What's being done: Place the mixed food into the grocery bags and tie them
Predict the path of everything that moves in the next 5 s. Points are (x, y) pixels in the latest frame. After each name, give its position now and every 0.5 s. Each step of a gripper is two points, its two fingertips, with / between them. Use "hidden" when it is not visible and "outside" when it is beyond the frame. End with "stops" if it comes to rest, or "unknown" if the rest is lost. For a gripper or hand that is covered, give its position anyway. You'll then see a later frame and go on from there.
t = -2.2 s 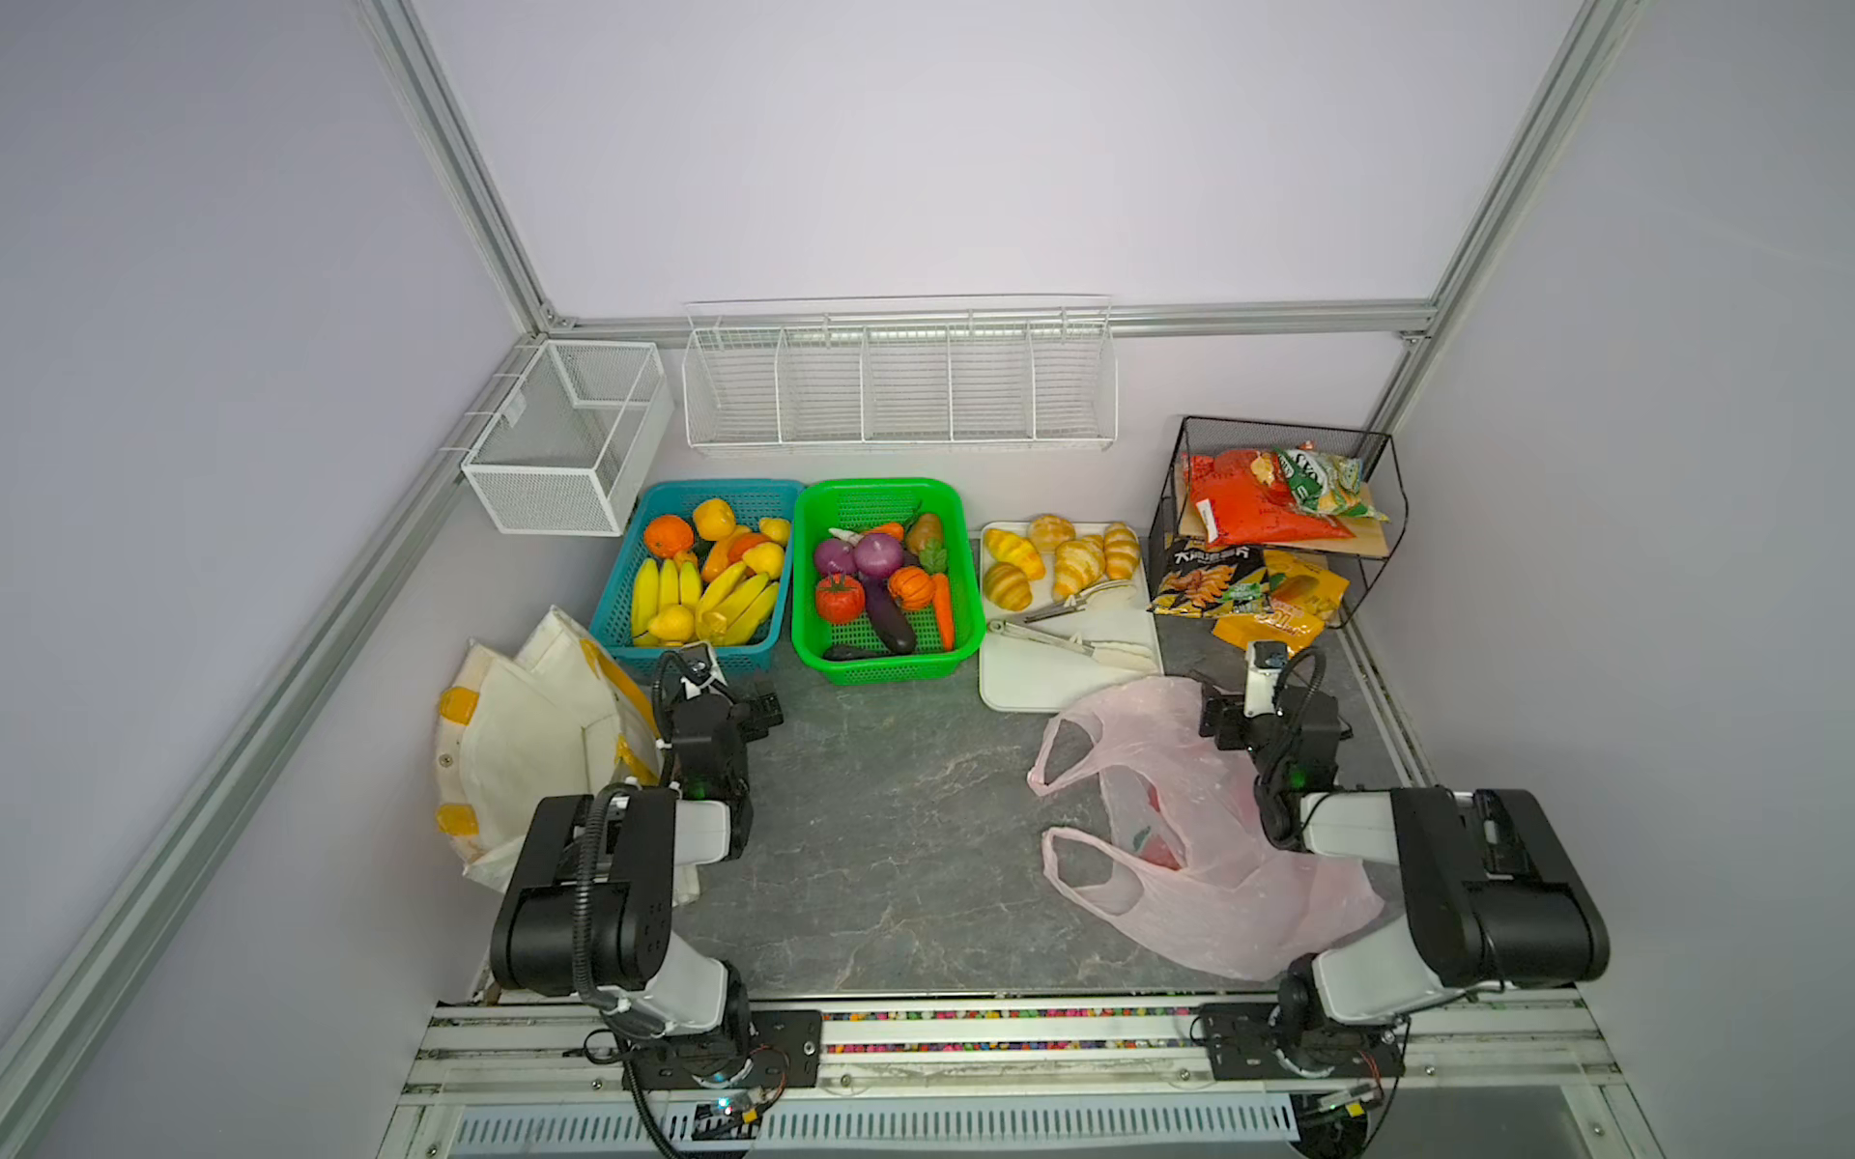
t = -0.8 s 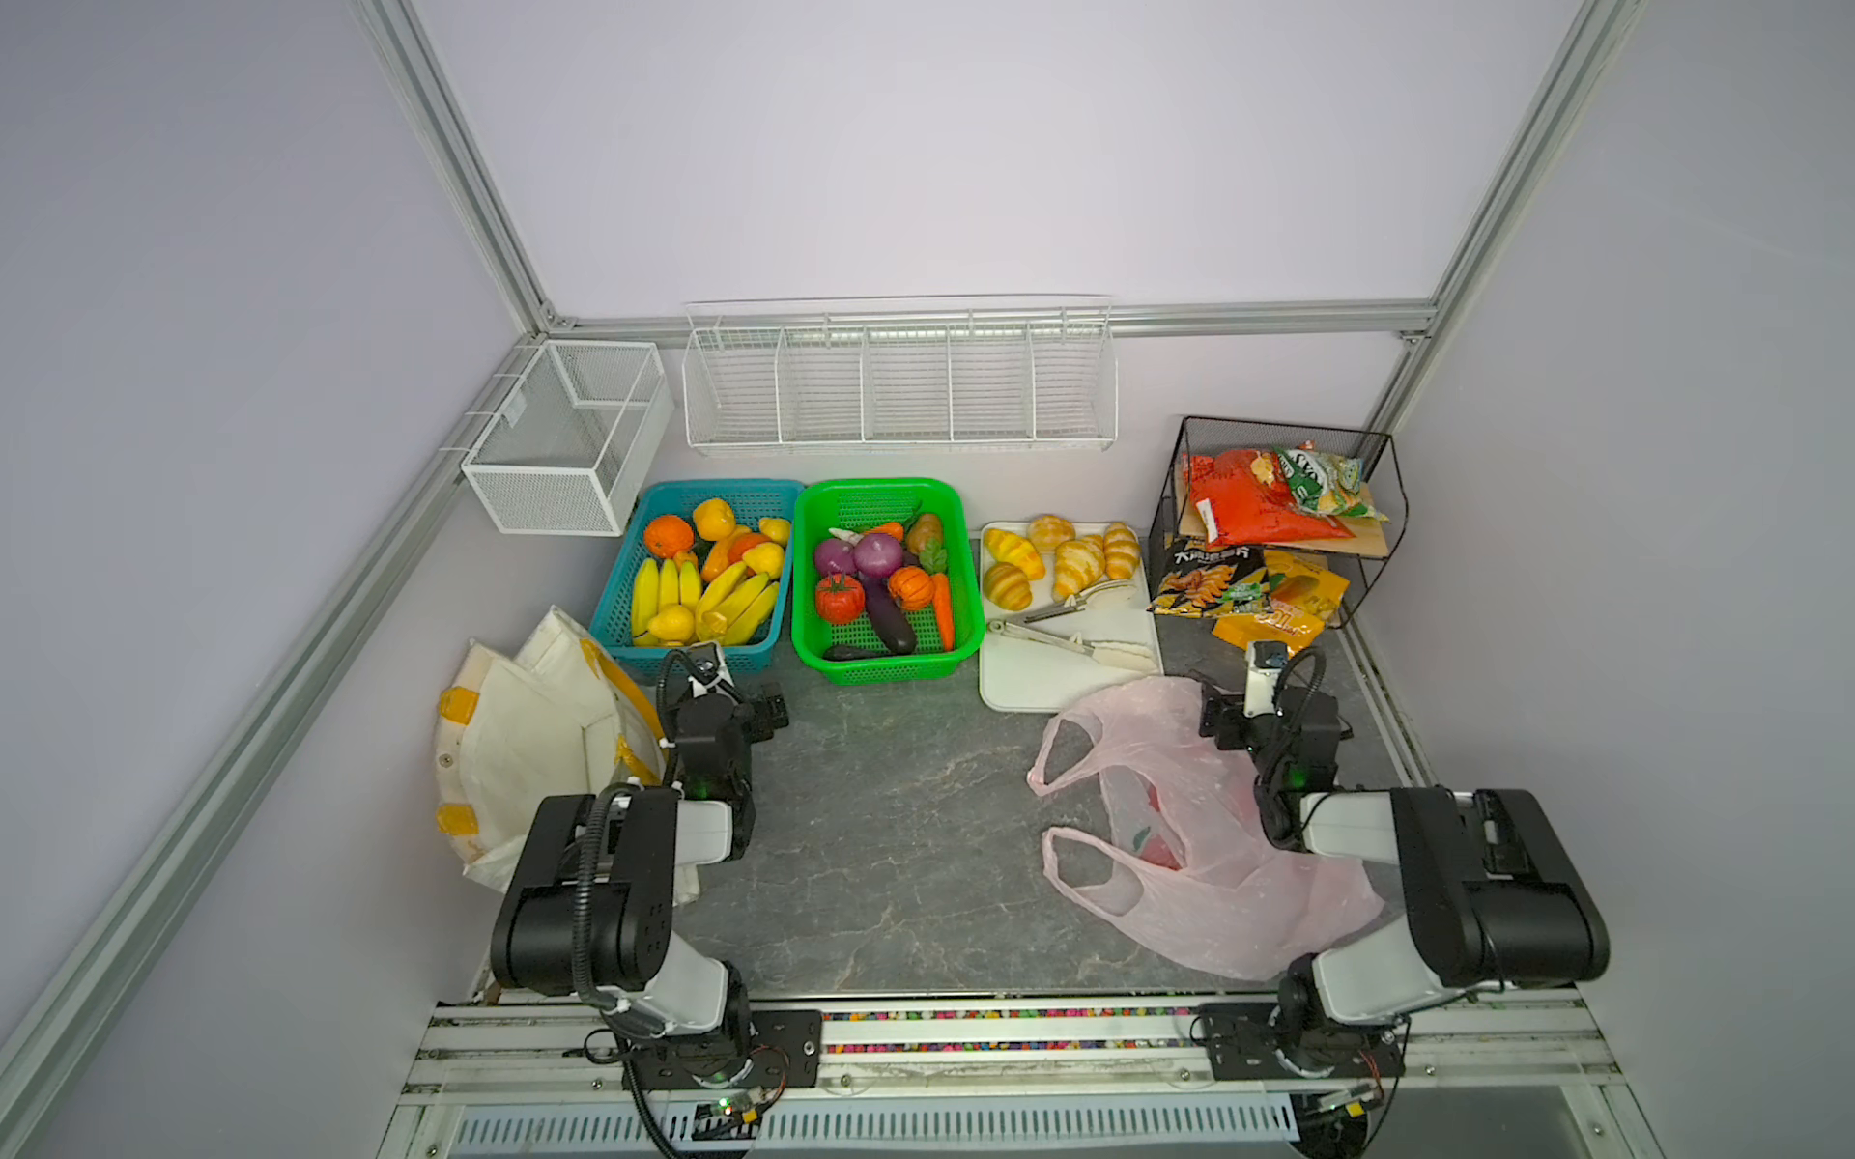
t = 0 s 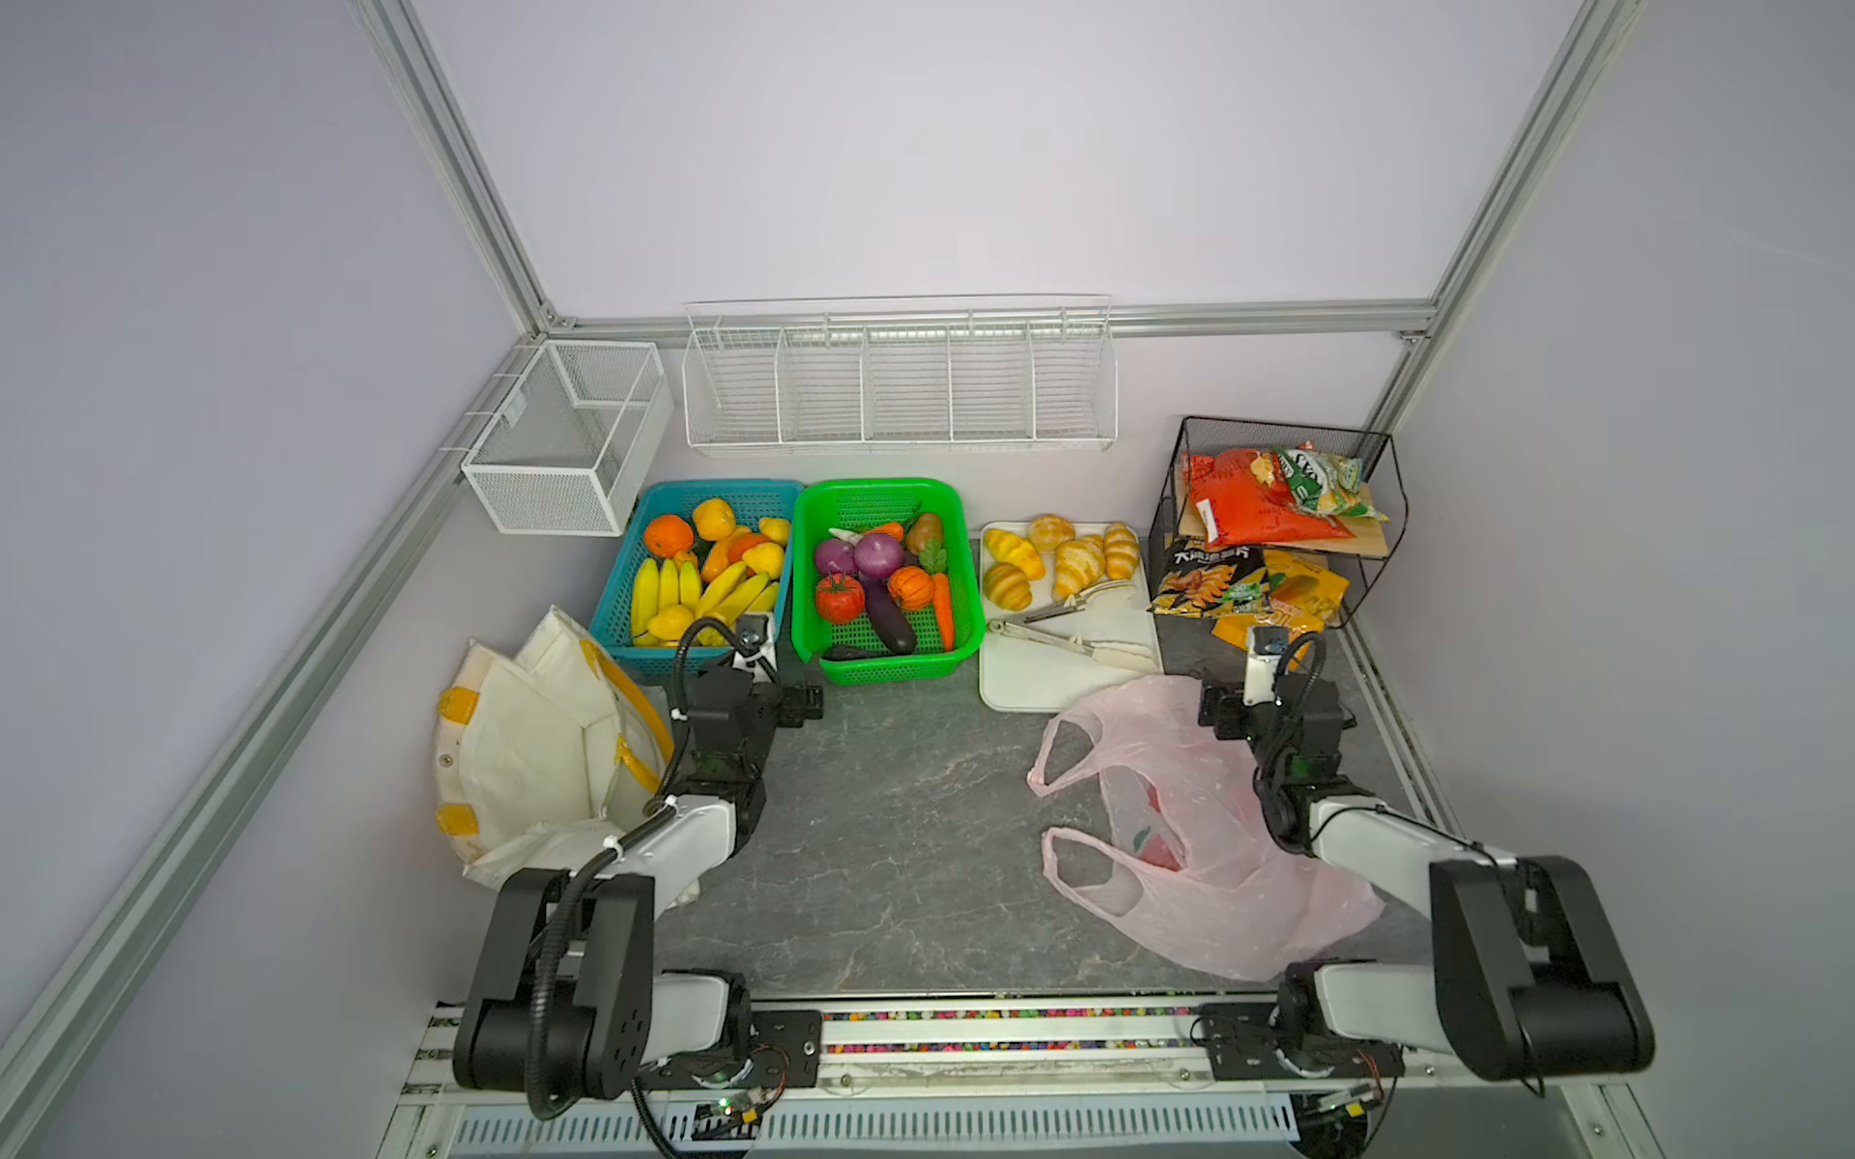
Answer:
cream tote bag with yellow handles: (551, 759) (557, 769) (562, 777) (575, 780) (698, 789) (888, 807) (943, 790) (967, 768) (976, 767) stops
robot's left gripper: (741, 651)/(815, 656) (751, 613)/(829, 601) (559, 729)/(643, 679) (614, 725)/(625, 719) (791, 746)/(794, 745) (984, 716)/(986, 716) (1006, 688)/(1057, 695) (827, 739)/(872, 723) (912, 720)/(914, 720) (926, 711)/(929, 710) (927, 711)/(930, 711)
robot's right gripper: (1206, 670)/(1270, 669) (1145, 624)/(1213, 620) (1057, 706)/(1114, 686) (1062, 706)/(1117, 687) (1093, 680)/(1152, 667) (1143, 640)/(1207, 638) (1160, 639)/(1230, 639) (1019, 681)/(1063, 662) (1044, 715)/(1055, 710) (1101, 666)/(1151, 655) (1219, 619)/(1265, 652)

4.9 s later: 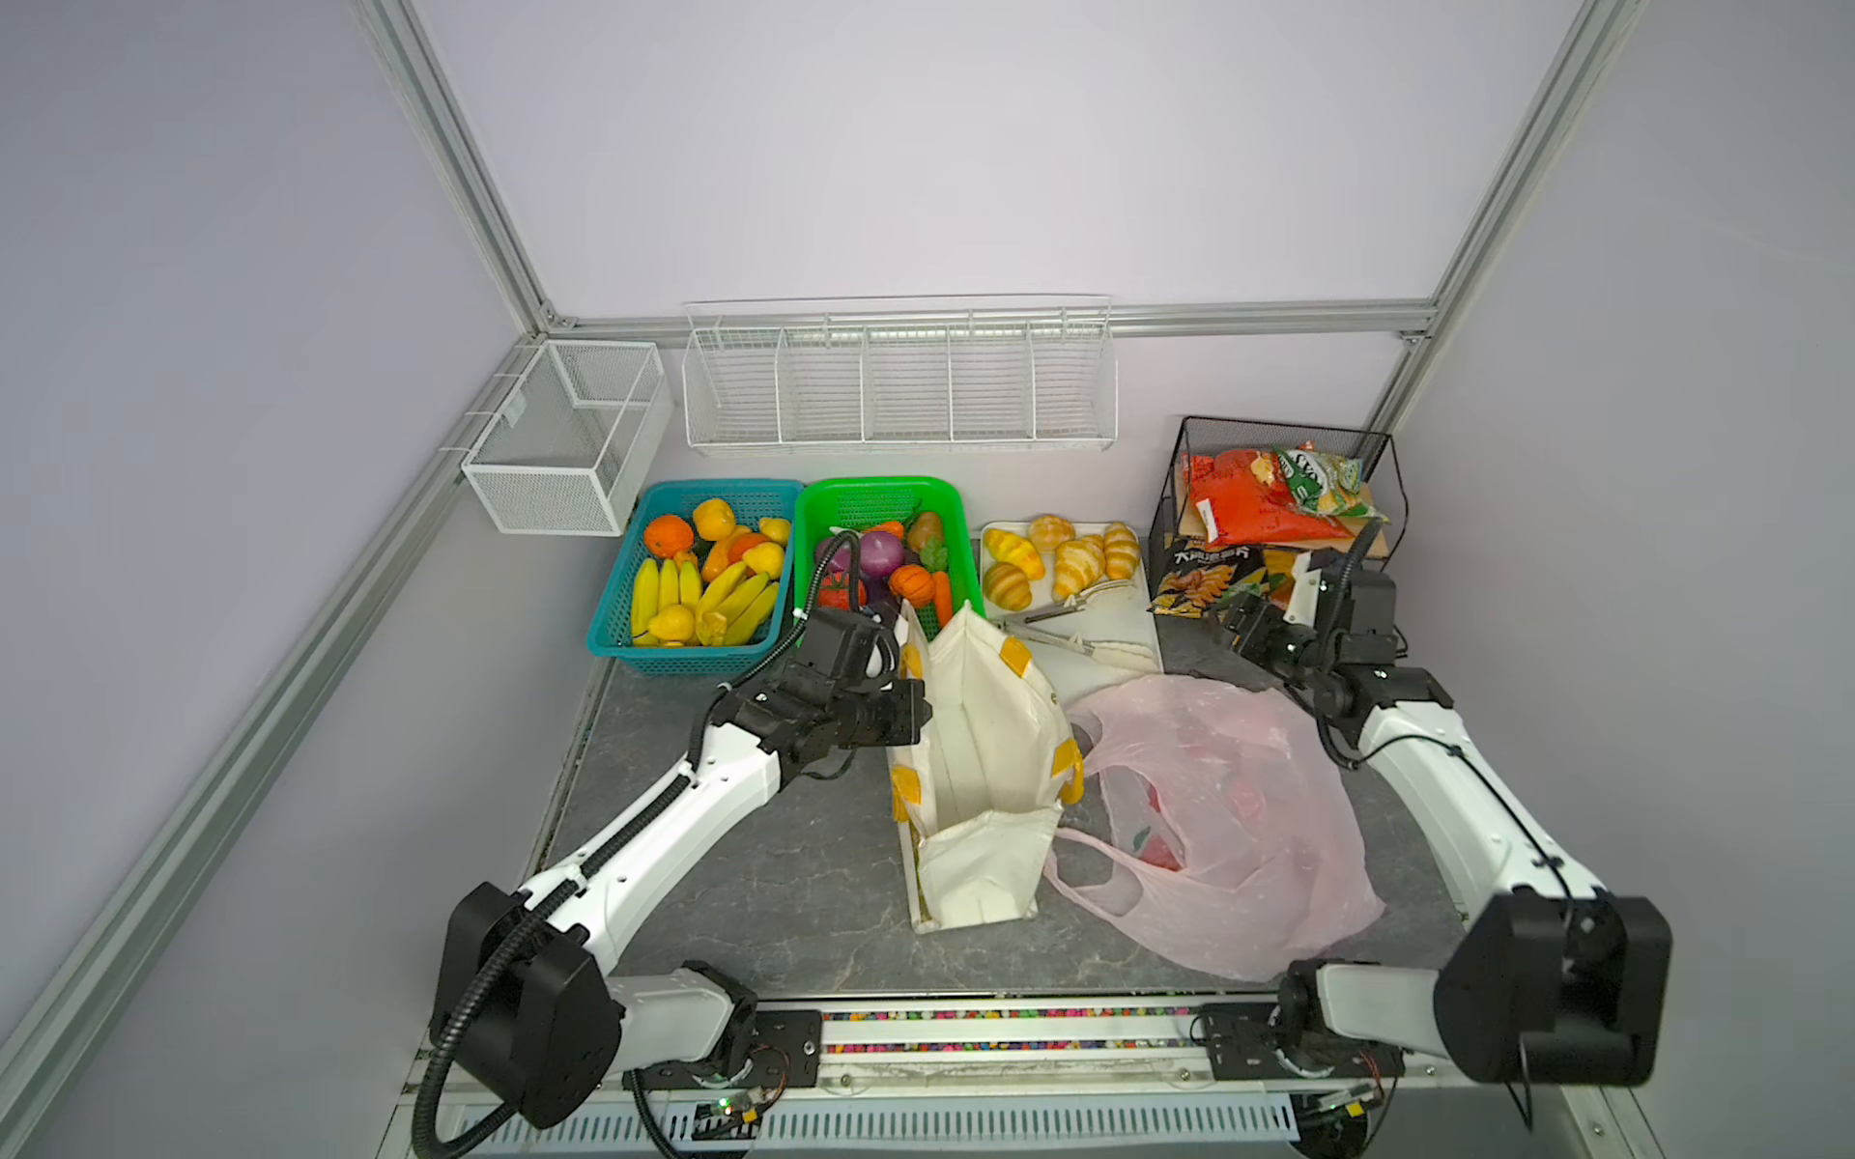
black and orange snack bag: (1209, 579) (1209, 579) (1209, 579) (1214, 596) (1189, 619) (1113, 678) (1029, 748) (1007, 759) (1003, 744) stops
robot's right gripper: (1212, 611)/(1262, 638) (1220, 612)/(1248, 643) (1229, 590)/(1236, 599) (1229, 581)/(1230, 583) (1223, 593)/(1225, 593) (1061, 662)/(1061, 661) (1020, 728)/(1020, 727) (1013, 732)/(1013, 730) (1001, 706)/(1010, 699) (1067, 656)/(1094, 643) (1226, 635)/(1284, 662)

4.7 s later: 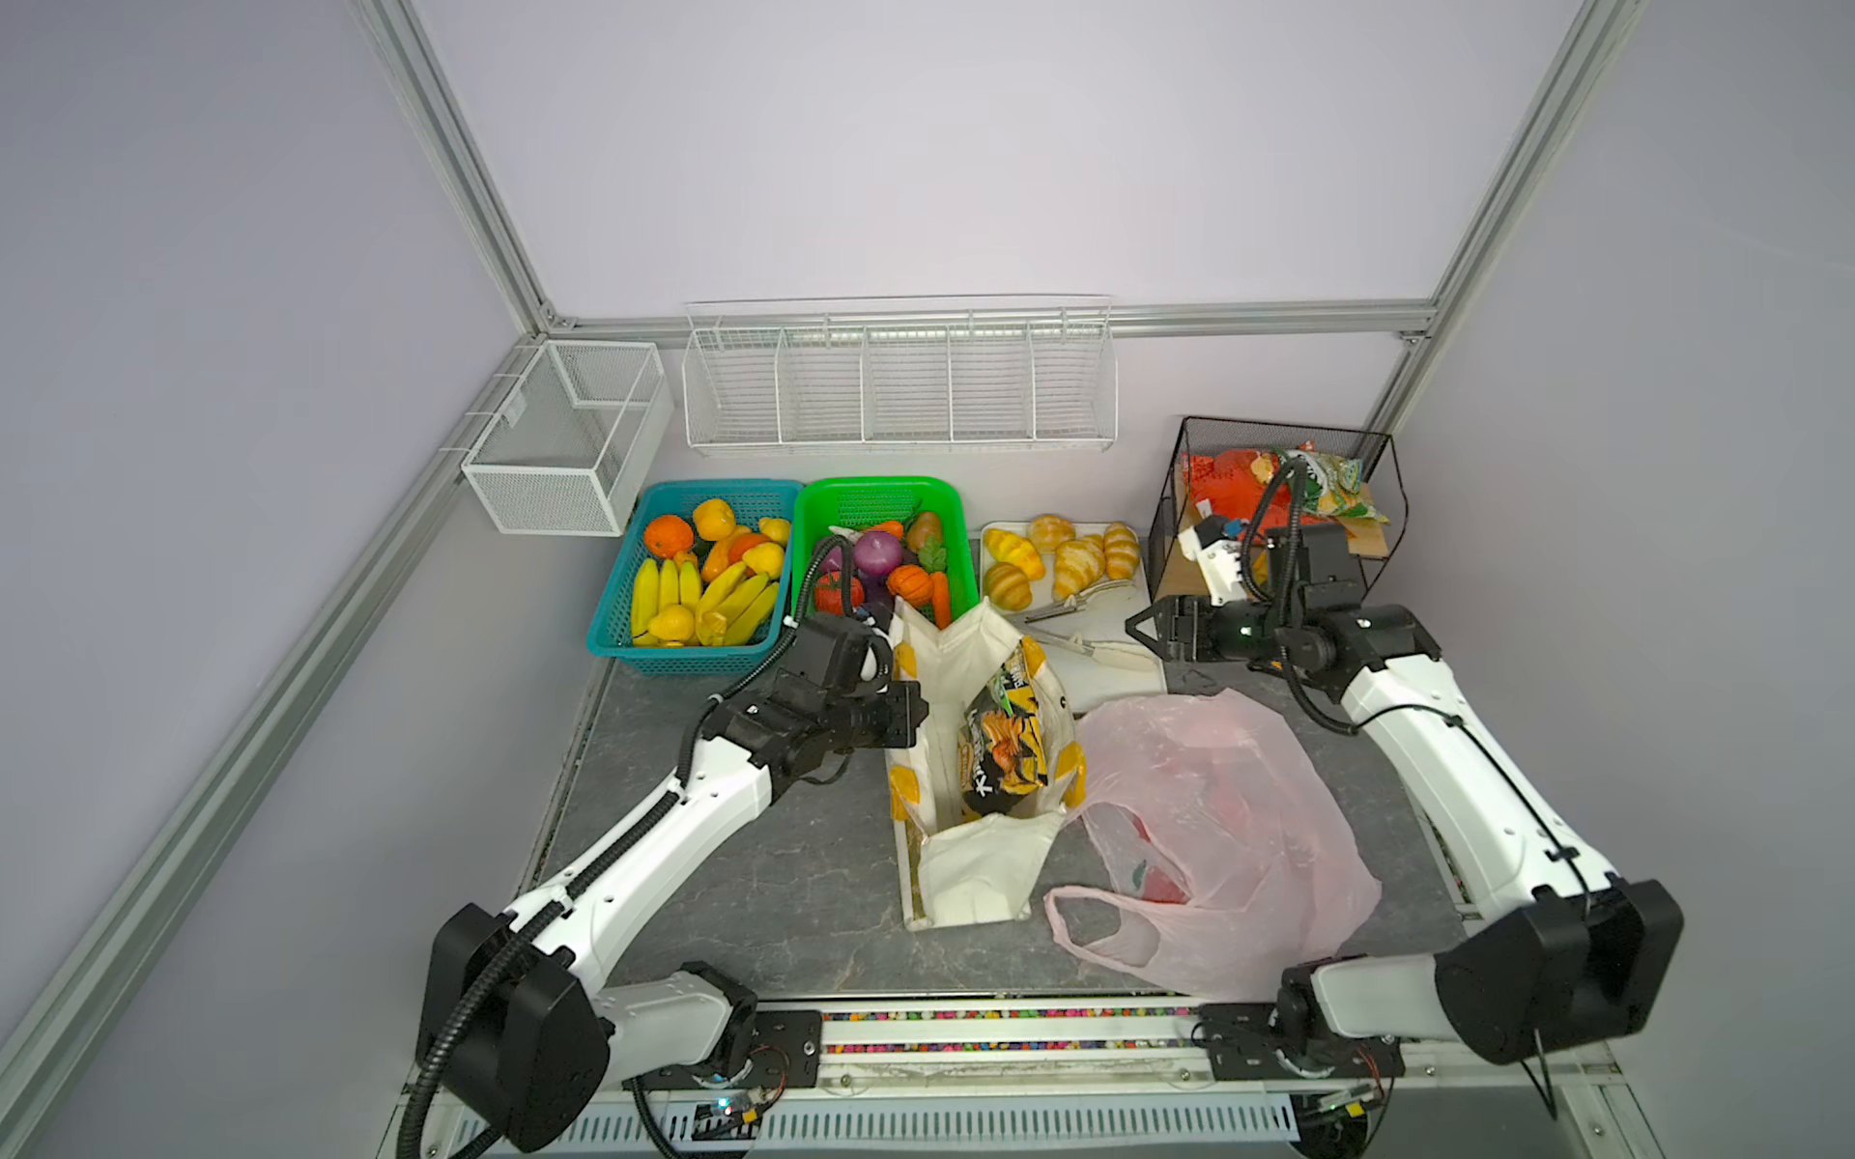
yellow snack bag: (1284, 603) (1281, 605) (1279, 608) (1283, 610) (1289, 613) (1248, 617) (1136, 623) (1038, 644) (997, 721) (987, 748) (985, 762)
robot's right gripper: (1128, 627)/(1165, 627) (1277, 624)/(1330, 663) (1272, 621)/(1312, 659) (1262, 632)/(1281, 652) (1275, 620)/(1276, 621) (1287, 608)/(1289, 610) (1212, 586)/(1214, 586) (1033, 665)/(1033, 664) (1000, 733)/(1000, 731) (995, 769)/(995, 767) (1015, 747)/(1025, 719)

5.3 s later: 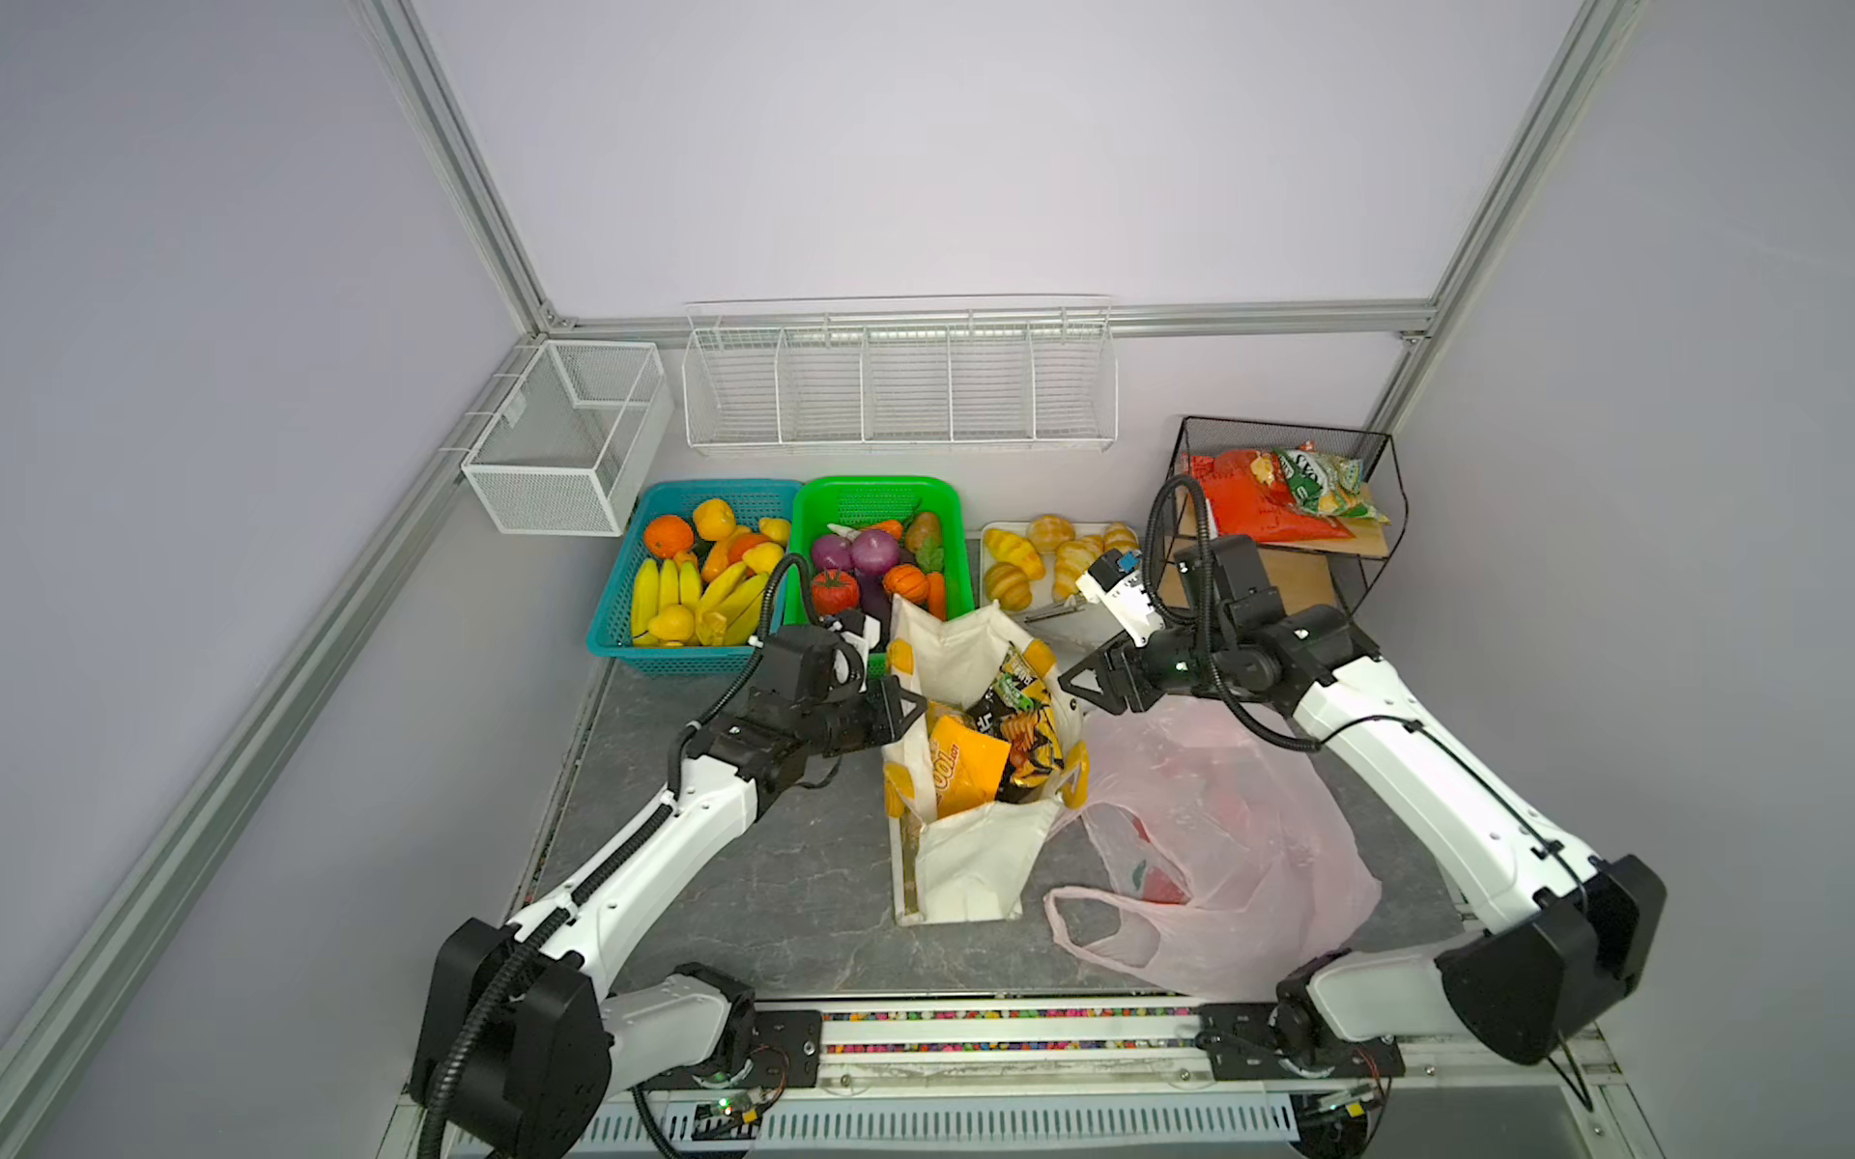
cream tote bag with yellow handles: (980, 762) (980, 762) (980, 762) (966, 763) (952, 764) (933, 779) (936, 776) (927, 782) (871, 782) (752, 773) (677, 766)
black and orange snack bag: (1012, 730) (1012, 730) (1017, 736) (1012, 745) (1006, 755) (983, 777) (989, 772) (981, 777) (928, 764) (811, 738) (732, 732)
yellow snack bag: (968, 762) (968, 762) (962, 768) (958, 772) (953, 777) (936, 800) (940, 791) (927, 789) (872, 782) (765, 759) (696, 736)
robot's left gripper: (921, 704)/(922, 704) (921, 704)/(923, 703) (905, 712)/(908, 712) (898, 711)/(901, 711) (859, 707)/(863, 707) (849, 709)/(853, 709) (867, 702)/(871, 702) (853, 714)/(857, 714) (778, 715)/(783, 714) (609, 729)/(614, 727) (538, 706)/(542, 704)
robot's right gripper: (1061, 684)/(1087, 665) (1056, 706)/(1073, 699) (1058, 707)/(1060, 707) (1080, 712)/(1082, 712) (1054, 730)/(1056, 729) (1016, 754)/(1018, 752) (1033, 741)/(1035, 740) (1013, 751)/(1016, 748) (1024, 712)/(1047, 689) (1042, 707)/(1071, 685) (1046, 706)/(1077, 683)

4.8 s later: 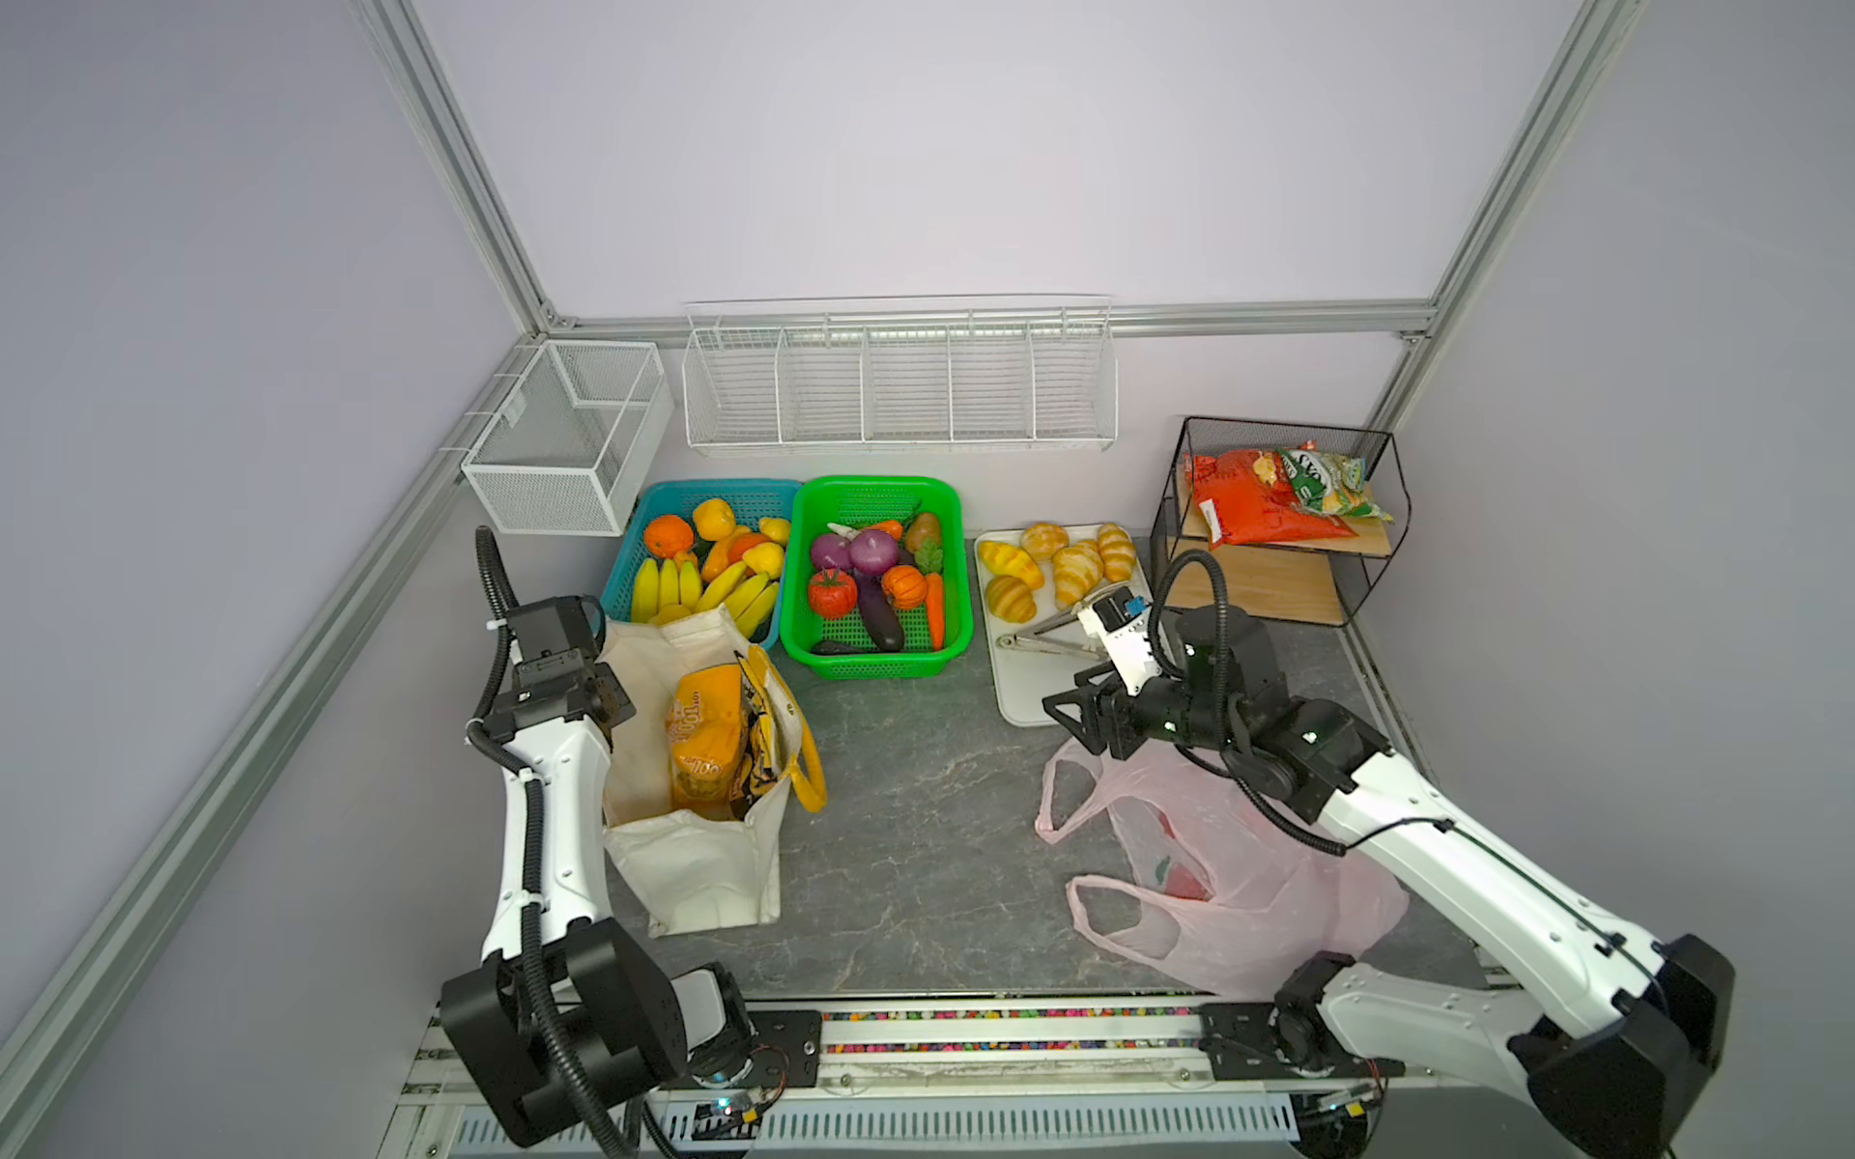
cream tote bag with yellow handles: (690, 768) (657, 764) (642, 761) stops
pink plastic bag: (1232, 849) (1232, 849) (1232, 849) (1232, 849) (1232, 849) (1235, 849) (1221, 841) (1158, 781) (1143, 761) (1150, 759) (1158, 761)
black and orange snack bag: (745, 733) (712, 731) (698, 730) stops
yellow snack bag: (707, 736) (680, 736) stops
robot's left gripper: (562, 719)/(567, 716) (498, 708)/(540, 684) (668, 576)/(731, 558) (971, 717)/(1018, 739) (1065, 788)/(1086, 815) (1079, 804)/(1091, 821) (1081, 773)/(1083, 774) (1099, 674)/(1101, 674) (1110, 664)/(1112, 664) (1104, 672)/(1106, 672) (997, 609)/(1039, 613)
robot's right gripper: (1045, 704)/(1075, 680) (1047, 704)/(1080, 682) (1072, 727)/(1125, 711) (1138, 688)/(1199, 690) (1175, 654)/(1242, 659) (1184, 658)/(1251, 663) (1166, 669)/(1229, 671) (1124, 736)/(1187, 720) (1101, 753)/(1168, 741) (1146, 725)/(1153, 725) (1173, 725)/(1175, 726)

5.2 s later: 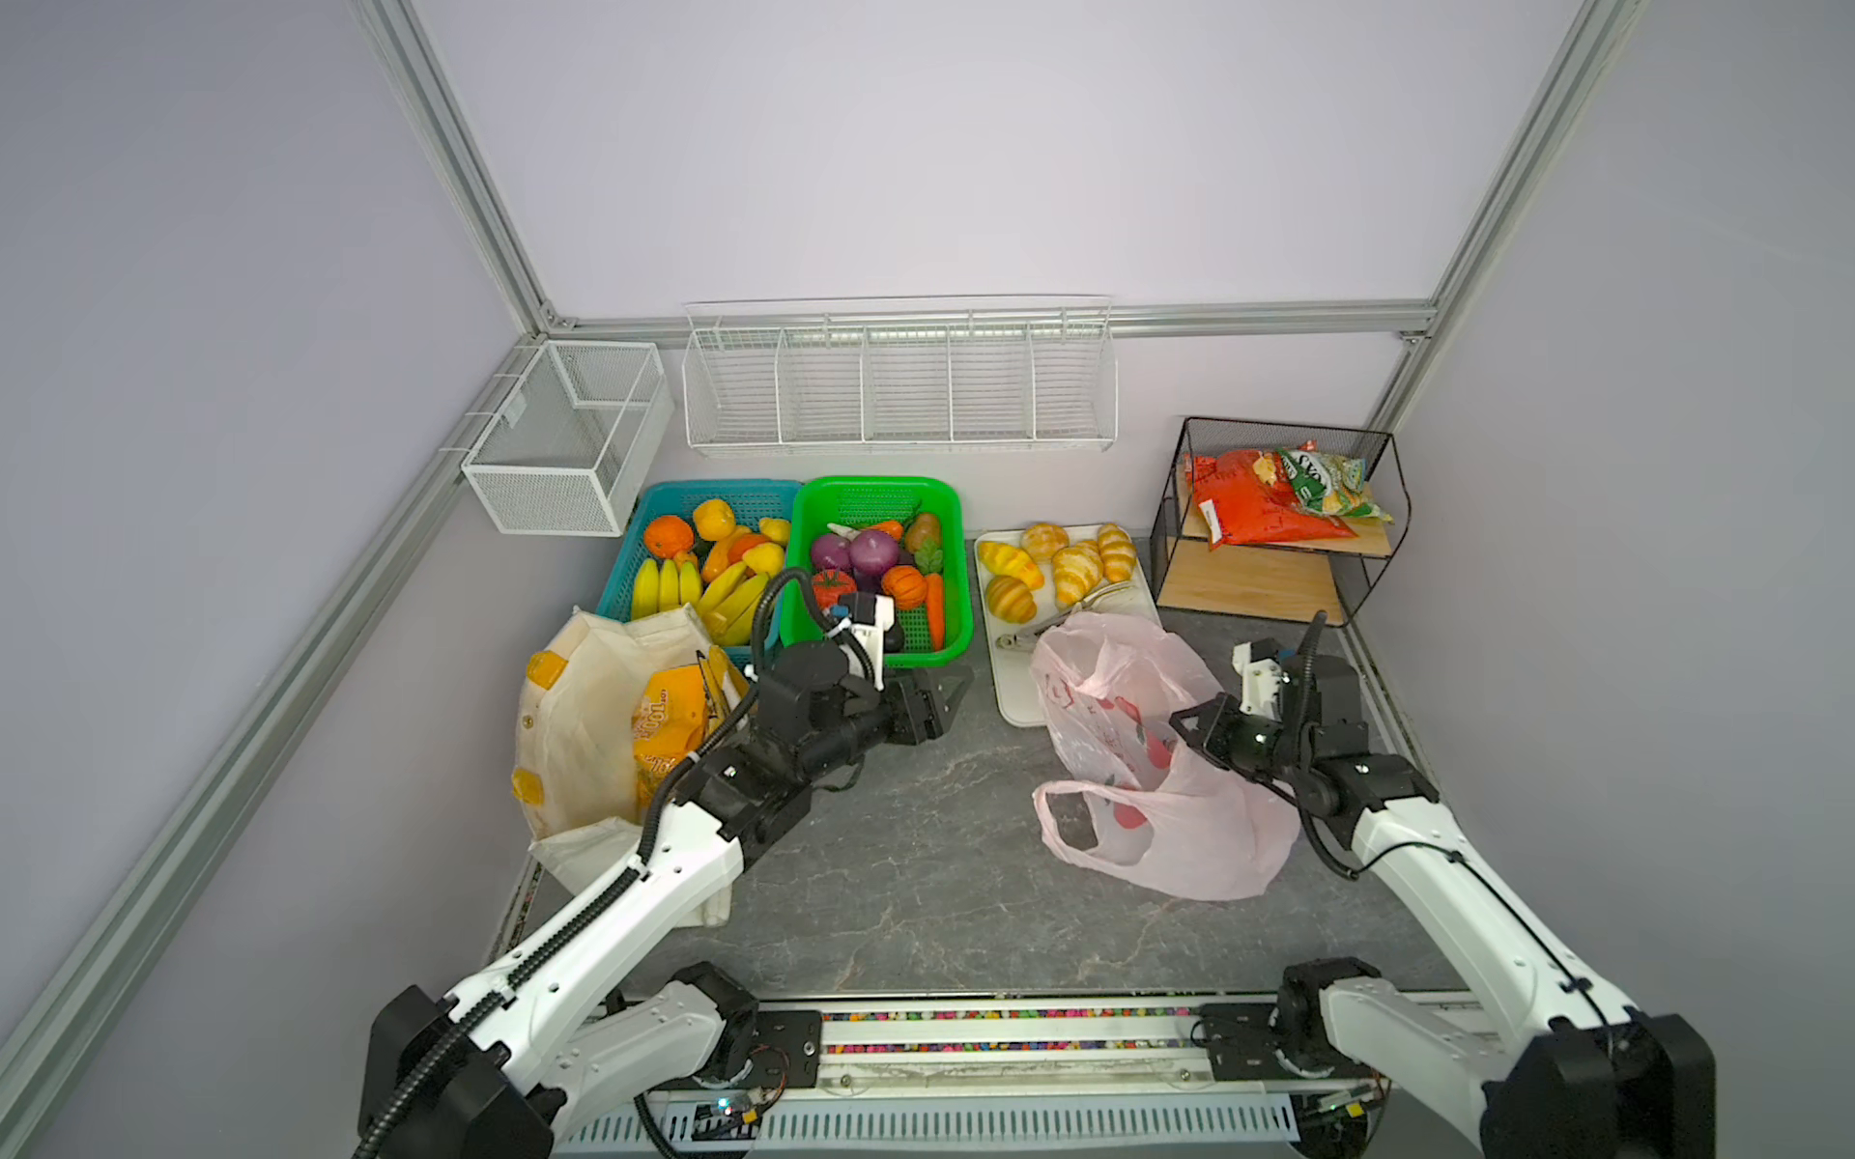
robot's left gripper: (922, 677)/(967, 676) (1005, 737)/(1042, 731) (1070, 715)/(1083, 713) (995, 763)/(1006, 764) (993, 718)/(1040, 743) (1050, 670)/(1079, 690) (1084, 687)/(1086, 688) (1072, 663)/(1074, 663) (1014, 668)/(1025, 668) (965, 700)/(1000, 704) (875, 596)/(923, 592)
robot's right gripper: (1171, 718)/(1172, 719) (1172, 709)/(1173, 710) (1168, 711)/(1169, 712) (1213, 681)/(1215, 681) (1167, 713)/(1169, 714) (1148, 722)/(1150, 722) (1164, 721)/(1184, 717) (1182, 731)/(1191, 729) (1180, 710)/(1182, 710) stops

